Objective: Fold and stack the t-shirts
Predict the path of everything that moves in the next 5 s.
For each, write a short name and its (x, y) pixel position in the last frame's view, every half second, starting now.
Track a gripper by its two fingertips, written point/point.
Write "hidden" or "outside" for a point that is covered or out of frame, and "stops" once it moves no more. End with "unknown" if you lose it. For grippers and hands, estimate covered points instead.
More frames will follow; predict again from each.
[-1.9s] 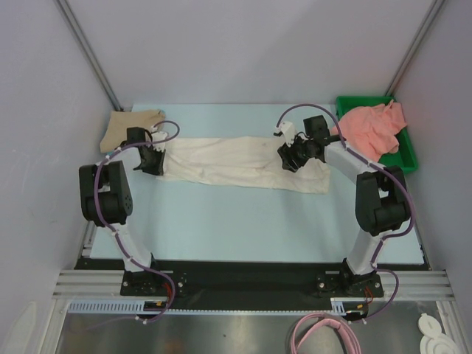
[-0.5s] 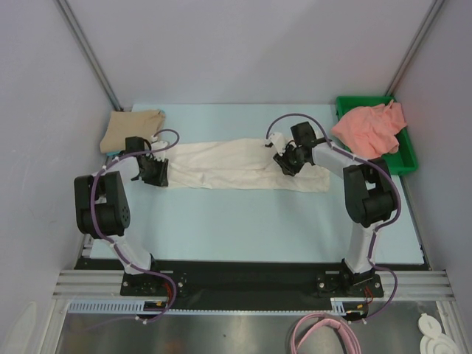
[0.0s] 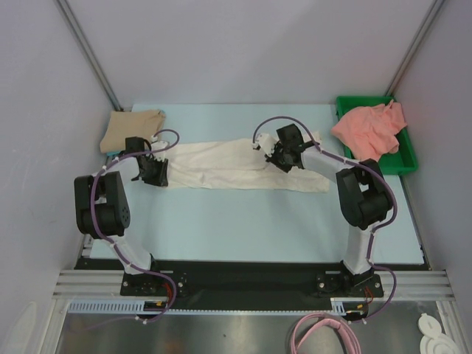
robot's left gripper: (163, 183)/(167, 184) (162, 184)/(169, 186) (164, 184)/(170, 185) (164, 184)/(170, 186) (165, 184)/(170, 186) (164, 185)/(170, 187) (159, 173)/(169, 178) (156, 183)/(164, 187) (159, 183)/(161, 184) (160, 184)/(160, 184) (155, 199)/(158, 200)
robot's right gripper: (280, 165)/(280, 165) (276, 151)/(284, 139) (281, 172)/(285, 165) (283, 179)/(286, 172) (284, 174)/(284, 174) (274, 141)/(275, 140) (285, 157)/(303, 142) (307, 168)/(320, 165) (310, 174)/(321, 172) (317, 175)/(317, 175) (316, 170)/(321, 169)

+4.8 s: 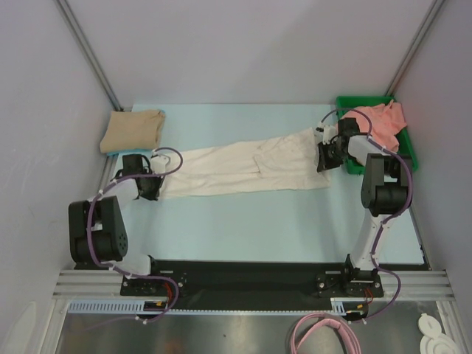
robot's left gripper: (158, 194)/(158, 194) (147, 182)/(156, 187) (151, 183)/(161, 190) (149, 159)/(158, 164) (151, 160)/(156, 162) (154, 163)/(154, 163) (155, 163)/(155, 163) (152, 175)/(152, 175) (139, 171)/(151, 176) (158, 195)/(163, 199) (161, 208)/(165, 212)
robot's right gripper: (319, 170)/(319, 170) (319, 154)/(329, 151) (310, 181)/(320, 178) (319, 184)/(329, 181) (321, 184)/(331, 182) (322, 186)/(333, 184) (326, 185)/(327, 185) (328, 167)/(328, 167) (322, 166)/(330, 165) (314, 158)/(322, 156) (312, 159)/(320, 157)

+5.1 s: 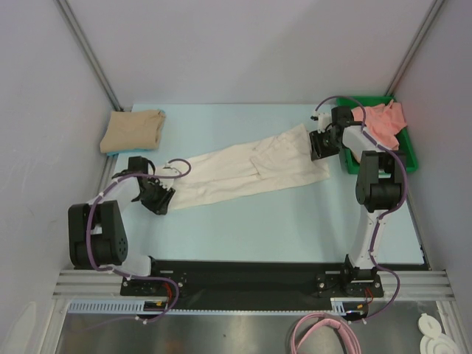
robot's left gripper: (159, 207)/(166, 212) (159, 205)/(164, 209) (161, 205)/(161, 205) (161, 211)/(161, 211) (162, 219)/(162, 219) (164, 225)/(164, 225) (181, 234)/(181, 234) (210, 246)/(210, 248) (232, 185)/(237, 205) (228, 144)/(234, 149) (233, 141)/(239, 144)
robot's right gripper: (312, 159)/(320, 157) (312, 161)/(319, 159) (311, 162)/(319, 160) (306, 153)/(314, 151) (310, 150)/(310, 150) (304, 138)/(304, 138) (298, 126)/(298, 126) (293, 118)/(293, 118) (303, 122)/(322, 117) (297, 154)/(314, 146) (298, 169)/(314, 159)

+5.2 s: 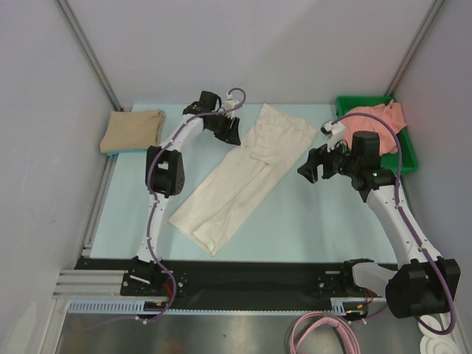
cream t-shirt: (240, 179) (240, 179) (237, 178) (229, 179) (220, 178) (215, 177) (215, 177) (215, 177) (215, 177) (216, 179) (220, 184)
robot's left gripper: (235, 141)/(240, 144) (238, 148)/(238, 148) (231, 146)/(231, 146) (221, 149)/(221, 149) (204, 147)/(204, 147) (191, 147)/(196, 147) (204, 174)/(210, 179) (207, 226)/(210, 233) (212, 243)/(214, 252) (217, 251)/(217, 251) (233, 260)/(233, 260)

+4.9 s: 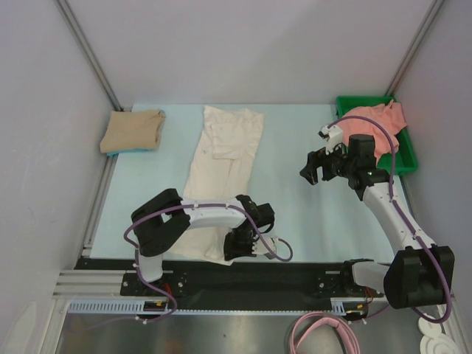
cream t-shirt: (220, 184) (223, 185) (223, 185) (223, 185) (223, 185) (223, 185) (226, 184) (240, 175) stops
robot's left gripper: (228, 260)/(228, 260) (249, 256)/(249, 256) (255, 193)/(258, 210) (207, 155)/(214, 159) (199, 160)/(205, 161) (215, 195)/(218, 197) (213, 205)/(215, 207) (210, 204)/(213, 207) (193, 199)/(200, 201) (189, 214)/(196, 214) (191, 222)/(197, 221)
robot's right gripper: (301, 172)/(318, 163) (302, 173)/(320, 164) (301, 171)/(318, 163) (282, 148)/(293, 147) (261, 143)/(270, 145) (252, 148)/(254, 148) (257, 147)/(257, 147) (275, 139)/(275, 139) (280, 157)/(289, 159) (269, 205)/(276, 207) (268, 225)/(276, 226)

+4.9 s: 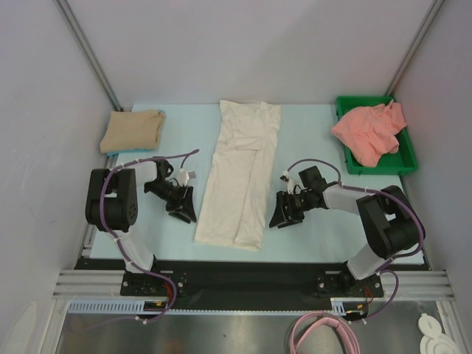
cream t-shirt: (240, 175) (240, 175) (240, 175) (242, 174) (245, 172) (247, 169) (247, 165) (247, 158) (249, 152) stops
robot's left gripper: (191, 222)/(196, 221) (194, 226)/(199, 225) (194, 231)/(198, 231) (198, 235)/(198, 235) (209, 233)/(209, 233) (212, 215)/(212, 215) (212, 206)/(212, 206) (214, 187)/(214, 187) (218, 166)/(218, 166) (218, 158)/(218, 158) (215, 152)/(218, 153)
robot's right gripper: (269, 225)/(277, 226) (249, 235)/(256, 235) (251, 237)/(257, 236) (259, 236)/(259, 236) (272, 221)/(272, 221) (274, 214)/(274, 214) (277, 213)/(277, 213) (269, 198)/(269, 198) (274, 181)/(274, 181) (273, 171)/(273, 171) (277, 164)/(279, 164)

